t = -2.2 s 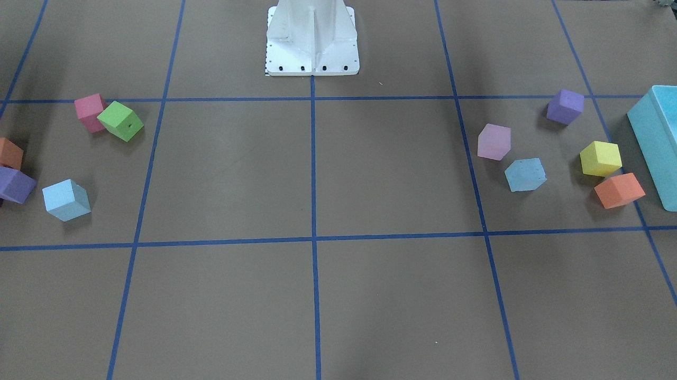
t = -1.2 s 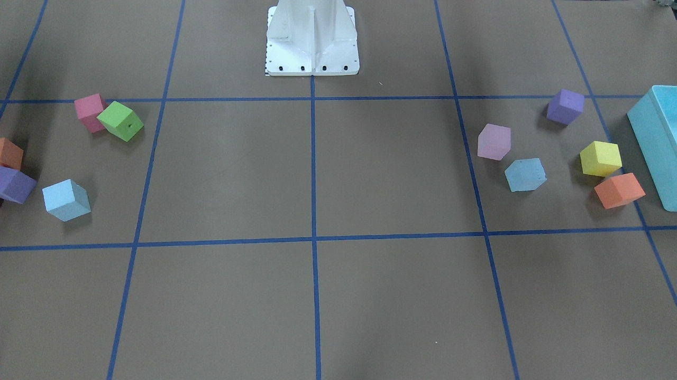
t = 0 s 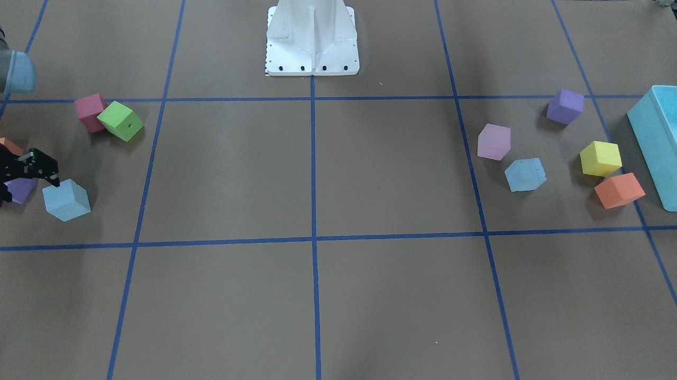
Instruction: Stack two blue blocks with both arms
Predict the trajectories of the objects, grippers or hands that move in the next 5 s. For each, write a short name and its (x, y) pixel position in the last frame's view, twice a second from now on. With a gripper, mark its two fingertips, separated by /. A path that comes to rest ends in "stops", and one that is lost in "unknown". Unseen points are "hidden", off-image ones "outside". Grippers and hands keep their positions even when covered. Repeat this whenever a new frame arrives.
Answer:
light blue block: (67, 199) (67, 199) (67, 199) (67, 200) (81, 202) (108, 203) (220, 194) (272, 178) (315, 164) stops
robot's right gripper: (55, 184)/(11, 199) (71, 191)/(28, 204) (81, 192)/(39, 205) (92, 194)/(53, 207) (92, 198)/(67, 207) (124, 203)/(99, 212) (235, 195)/(211, 198) (314, 178)/(291, 177) (328, 167)/(306, 165) (327, 167)/(305, 166) (325, 171)/(302, 170)

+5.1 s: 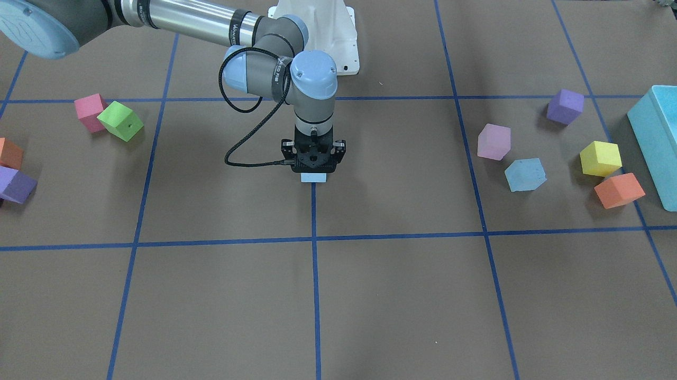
light blue block: (526, 175) (526, 175) (526, 175) (526, 175) (526, 175) (526, 175) (526, 175) (526, 175) (526, 175) (526, 175) (509, 175)
robot's left gripper: outside/(674, 99) outside/(675, 99) outside outside (664, 167)/(623, 152) (626, 167)/(588, 158) (574, 165)/(538, 163) (540, 165)/(506, 165) (539, 169)/(506, 169) (535, 176)/(506, 176) (523, 174)/(502, 173)
robot's right gripper: (326, 171)/(301, 171) (343, 164)/(304, 166) (292, 172)/(246, 176) (140, 195)/(86, 208) outside outside outside stops

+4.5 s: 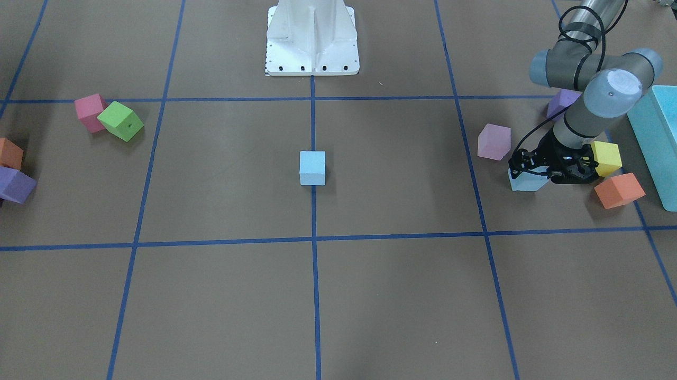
light blue block: (528, 175) (511, 175) (494, 174) (440, 167) (380, 159) (320, 150) (311, 150) stops
robot's left gripper: (536, 176)/(506, 176) (524, 174)/(503, 173) (480, 174)/(456, 173) (390, 159)/(365, 158) (329, 159)/(304, 158) (323, 160)/(298, 159) (321, 158)/(297, 157) (320, 156)/(295, 155) (316, 154)/(292, 152) (321, 152)/(286, 150) (326, 149)/(286, 146)

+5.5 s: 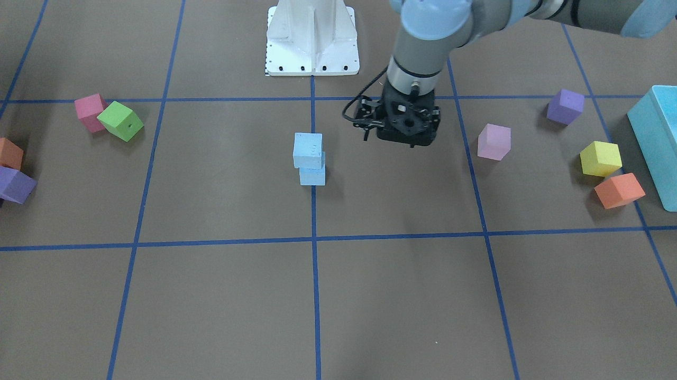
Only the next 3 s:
robot's left gripper: (408, 145)/(365, 138) (563, 159)/(519, 148) outside/(662, 144) outside/(669, 122) outside/(665, 124) outside/(664, 122) outside/(664, 119)

